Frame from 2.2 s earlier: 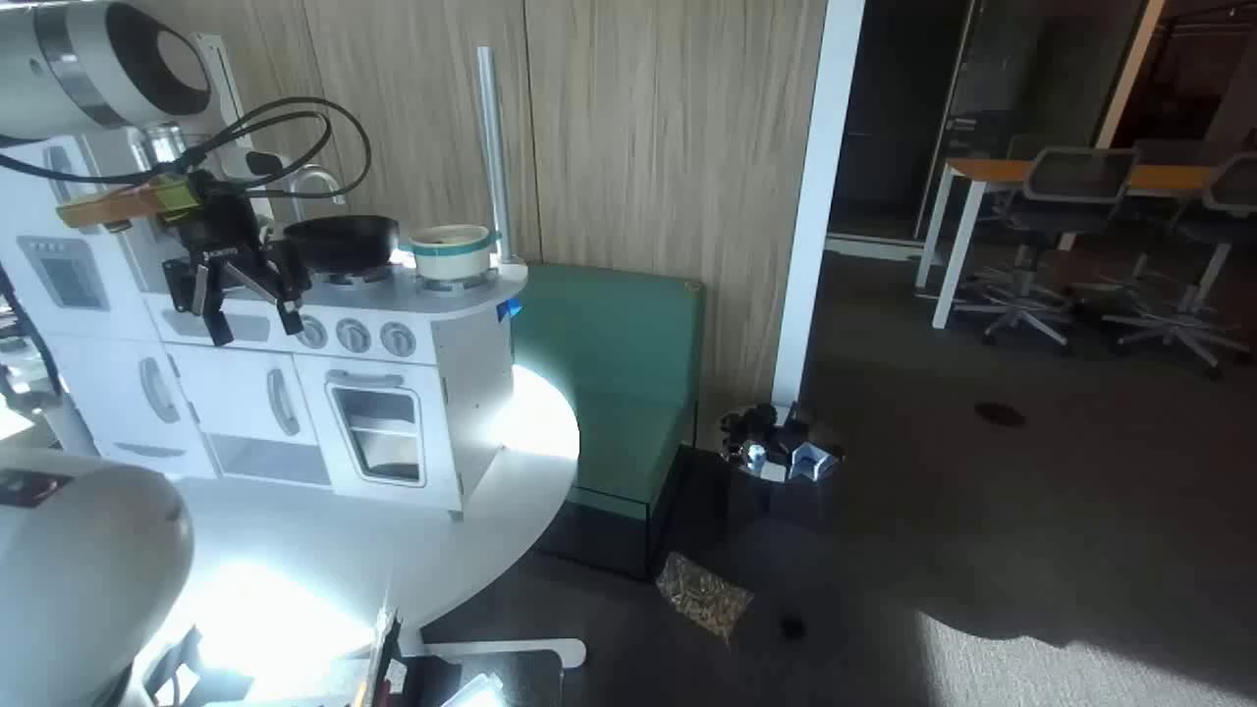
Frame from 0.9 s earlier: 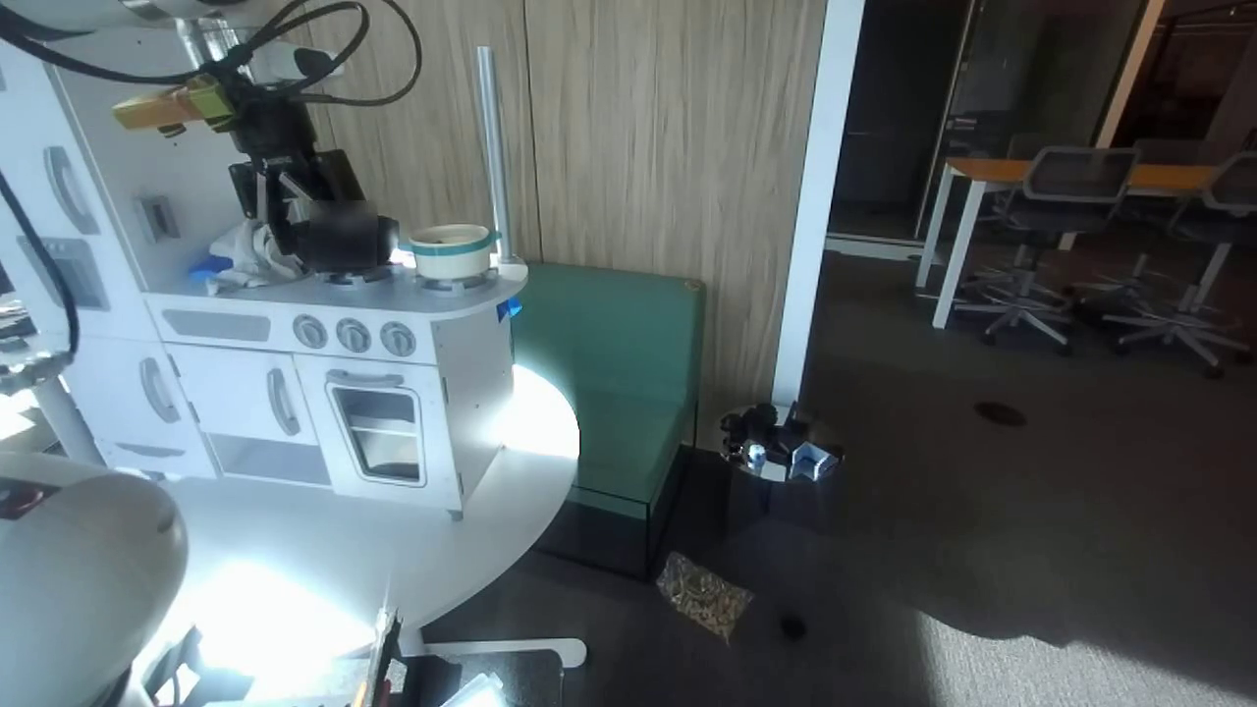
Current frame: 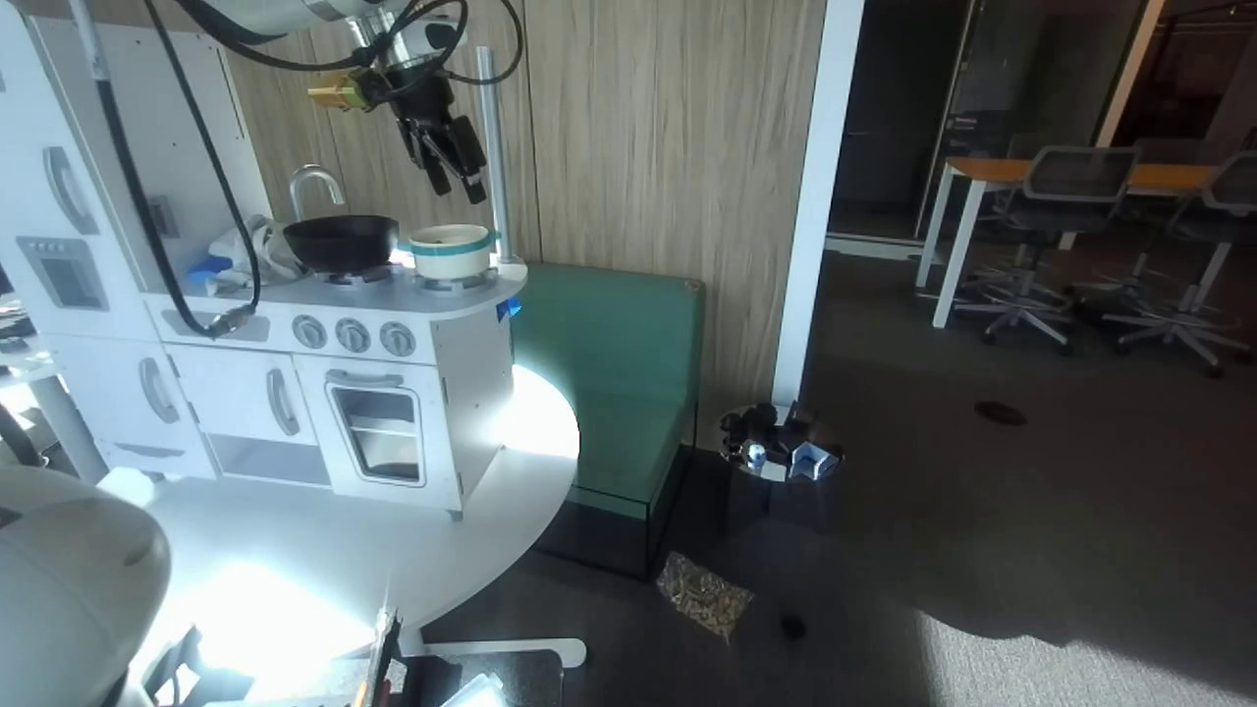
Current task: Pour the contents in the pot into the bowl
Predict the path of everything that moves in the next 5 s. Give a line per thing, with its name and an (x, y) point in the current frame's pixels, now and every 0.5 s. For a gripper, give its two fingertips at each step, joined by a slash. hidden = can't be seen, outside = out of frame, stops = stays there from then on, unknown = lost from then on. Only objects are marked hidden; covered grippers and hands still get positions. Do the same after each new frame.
white pot with teal rim: (450, 251) (450, 251) (450, 251) (450, 251) (450, 251) (450, 251) (446, 249) (436, 242) (420, 219) (403, 166) (412, 139)
gripper: (480, 202)/(447, 195) (494, 215)/(464, 210) (496, 237)/(467, 234) (479, 247)/(450, 245) (488, 253)/(459, 250) (482, 257)/(464, 255) (472, 256)/(470, 255) (465, 250)/(463, 250) (448, 211)/(446, 212) (415, 129)/(414, 133) (424, 96)/(423, 99)

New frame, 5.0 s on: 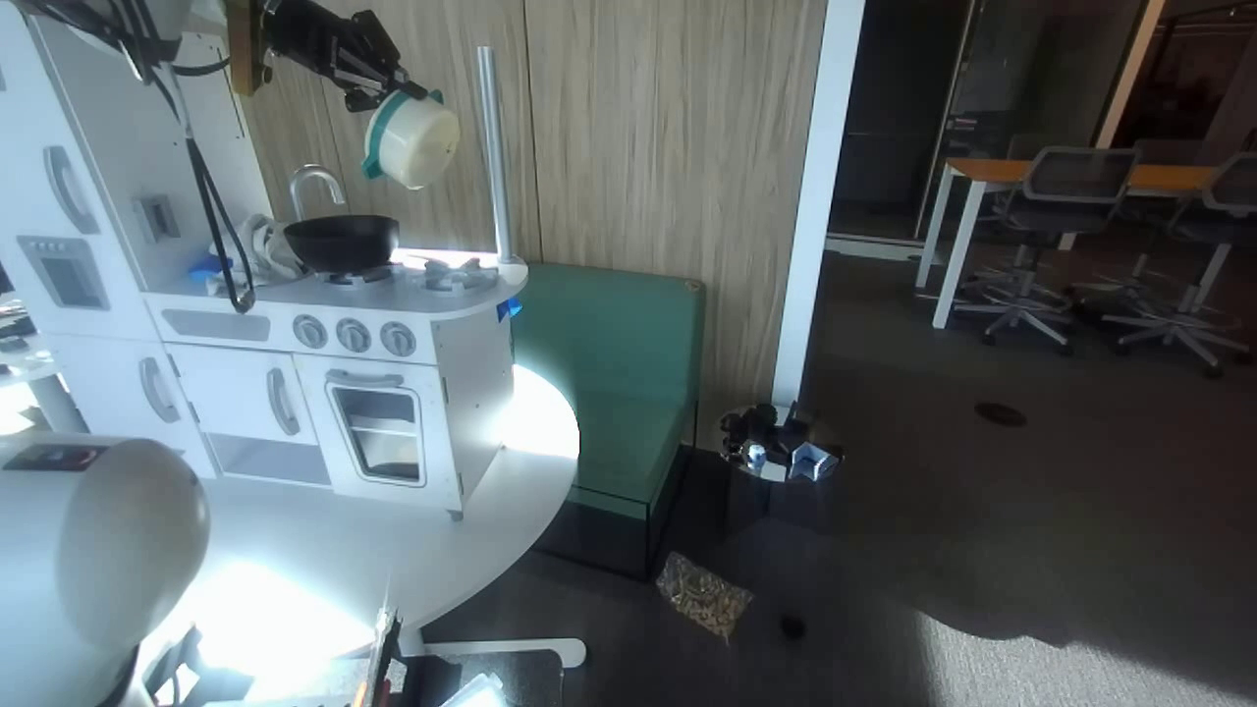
white pot with teal rim: (412, 139) (411, 138) (409, 139) (396, 146) (381, 155) (365, 163) (351, 165) (340, 159) (340, 158) (356, 164) (367, 167)
small green toy food: hidden hidden hidden hidden hidden hidden (322, 189) (312, 185) (311, 194) (322, 217) (332, 236)
gripper: (424, 96)/(423, 99) (420, 94)/(419, 97) (421, 97)/(420, 101) (406, 102)/(405, 105) (390, 119)/(389, 123) (375, 122)/(375, 125) (354, 127)/(354, 130) (339, 112)/(340, 116) (328, 117)/(328, 121) (355, 128)/(356, 132) (352, 129)/(353, 132)

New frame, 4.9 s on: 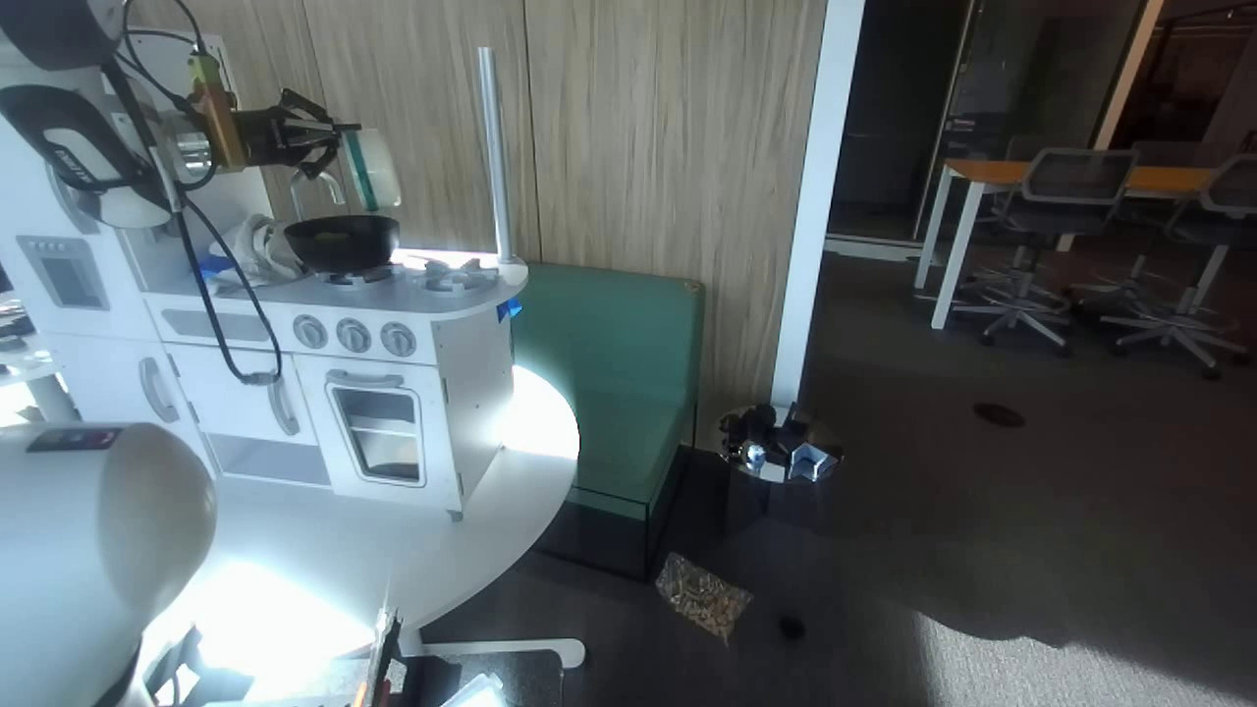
white pot with teal rim: (369, 169) (350, 155) (332, 138) (318, 116) (305, 87) (306, 34) (344, 42) (376, 75) (409, 108) (431, 138) (432, 162)
gripper: (357, 128)/(358, 131) (318, 125)/(320, 128) (316, 97)/(317, 101) (313, 93)/(315, 97) (280, 32)/(282, 36) outside outside (416, 41)/(413, 44) (455, 80)/(452, 82) (470, 117)/(468, 119) (469, 147)/(467, 149)

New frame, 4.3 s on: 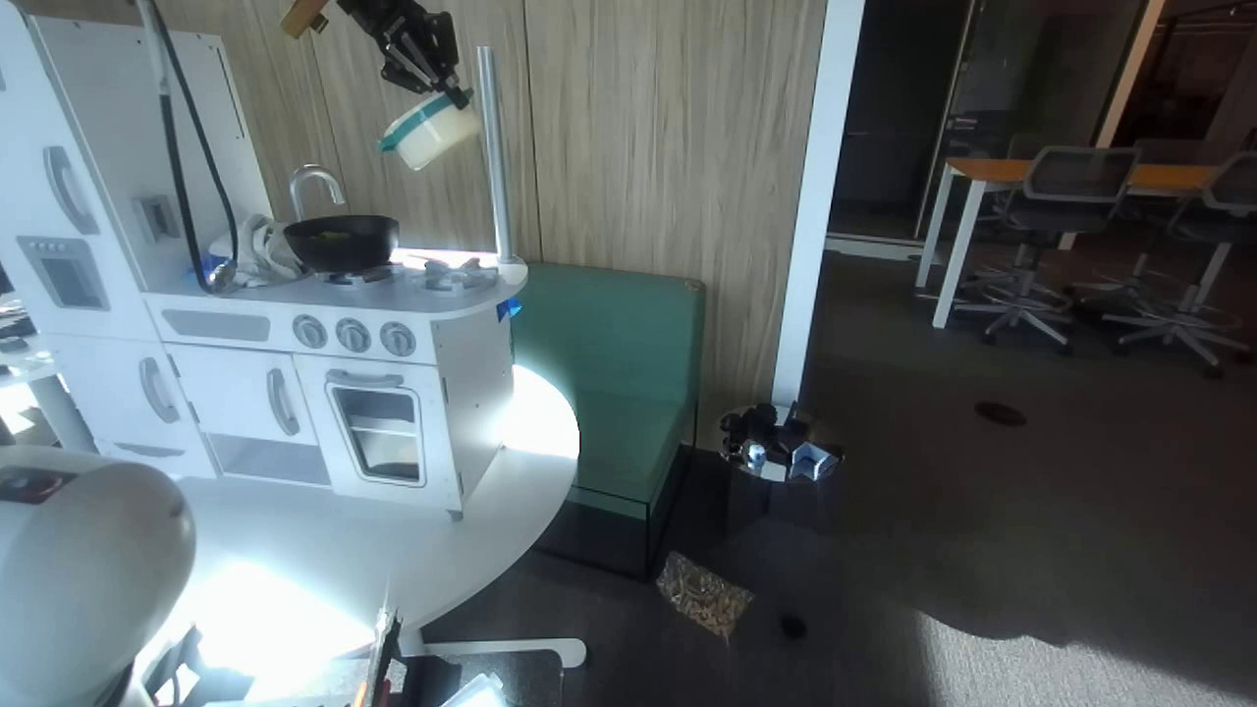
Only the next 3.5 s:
white pot with teal rim: (430, 130) (432, 154) (433, 178) (435, 200) (438, 215) (442, 230) (446, 243) (450, 251)
gripper: (465, 107)/(463, 109) (472, 137)/(470, 138) (468, 164)/(465, 166) (470, 183)/(468, 185) (473, 201)/(471, 202) (477, 218)/(474, 219) (479, 232)/(476, 232) (486, 228)/(465, 236)

